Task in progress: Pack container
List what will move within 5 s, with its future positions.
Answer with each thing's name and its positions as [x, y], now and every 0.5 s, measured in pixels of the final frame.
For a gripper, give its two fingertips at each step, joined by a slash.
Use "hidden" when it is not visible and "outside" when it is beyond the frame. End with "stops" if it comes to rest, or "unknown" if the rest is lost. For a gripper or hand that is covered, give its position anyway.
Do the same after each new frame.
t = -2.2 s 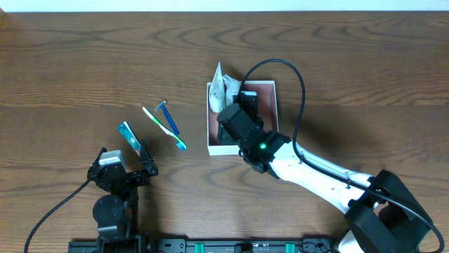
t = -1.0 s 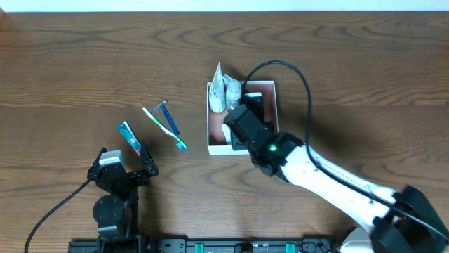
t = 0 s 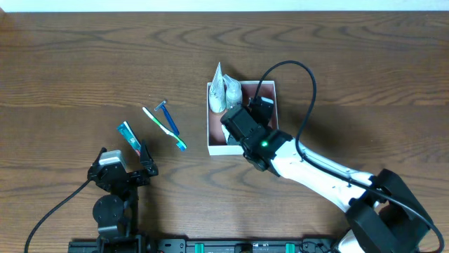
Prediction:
robot's left gripper: [106, 147]/[144, 143] [106, 147]/[144, 143] [106, 147]/[144, 143] [106, 147]/[144, 143] [106, 147]/[144, 143] [121, 147]/[156, 143] [124, 123]/[157, 114] [124, 142]/[152, 127] [133, 147]/[150, 137] [129, 150]/[141, 142] [133, 148]/[137, 145]
robot's right gripper: [245, 127]/[245, 127] [248, 127]/[248, 127] [299, 105]/[301, 105] [385, 108]/[387, 111] [375, 103]/[396, 135] stops

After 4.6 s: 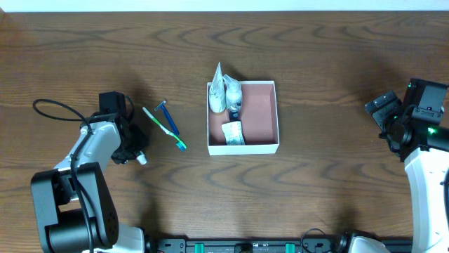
Colgate toothpaste tube: [131, 142] [130, 142] [134, 131] [164, 105] [222, 93] [260, 100] hidden hidden hidden [250, 122] [250, 122]
robot's left gripper: [130, 149]/[140, 143] [133, 148]/[137, 146] [138, 147]/[140, 146] [157, 107]/[160, 106] [232, 102]/[235, 103] [267, 117]/[270, 118] [263, 124]/[266, 125] [259, 123]/[262, 124] [255, 122]/[265, 123] [238, 108]/[250, 110] [157, 101]/[172, 96]

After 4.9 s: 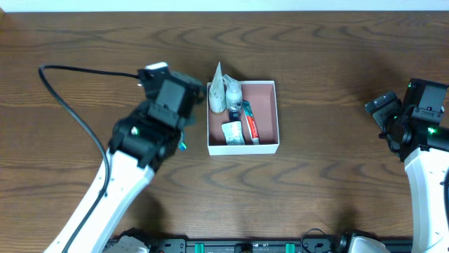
green and white toothbrush: [164, 129] [164, 129] [164, 129] [164, 129] [165, 129] [165, 129] [166, 128] [170, 118] [212, 97] [255, 103] [262, 113]
robot's left gripper: [164, 103]/[179, 99] [154, 112]/[166, 107] [161, 126]/[171, 120] [162, 131]/[172, 125] [162, 131]/[172, 125] [165, 133]/[172, 128] [167, 134]/[168, 134] [161, 117]/[162, 117] [223, 108]/[224, 108] [270, 114]/[271, 115] [267, 116]/[268, 116]

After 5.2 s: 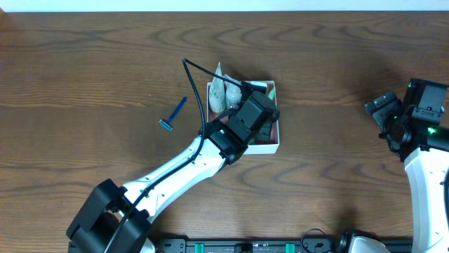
blue razor: [173, 114] [173, 114] [173, 114] [173, 114] [173, 114] [173, 114] [173, 114] [173, 114] [172, 112] [170, 89] [186, 74]
robot's left gripper: [263, 115]/[271, 117] [263, 113]/[271, 115] [167, 90]/[178, 89] [144, 85]/[156, 83] [158, 100]/[174, 101] [166, 102]/[182, 106] [167, 107]/[182, 112] [168, 111]/[183, 116] [173, 112]/[174, 113] [169, 117]/[170, 117] [198, 73]/[199, 73]

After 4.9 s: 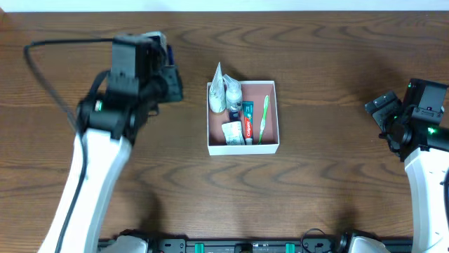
blue razor: [168, 72] [260, 84] hidden hidden hidden [265, 122] stops
robot's left gripper: [182, 74]/[183, 74] [268, 95]/[269, 95] [276, 114]/[276, 114] [273, 116]/[277, 117] [272, 115]/[280, 116] [245, 110]/[262, 114] [135, 154]/[184, 166] [95, 196]/[139, 196] [101, 140]/[138, 130] [106, 142]/[141, 133] [103, 148]/[139, 139]

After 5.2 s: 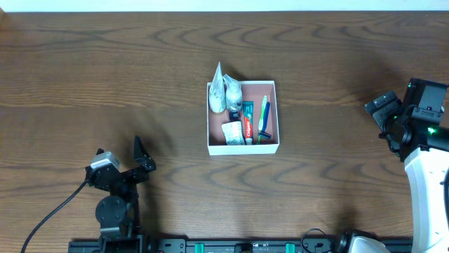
robot's right gripper: [376, 104]/[396, 135] [376, 104]/[396, 135] [376, 104]/[396, 135] [380, 102]/[404, 132] [362, 129]/[402, 139] [328, 146]/[368, 140] [319, 146]/[357, 137] [320, 144]/[357, 138] stops

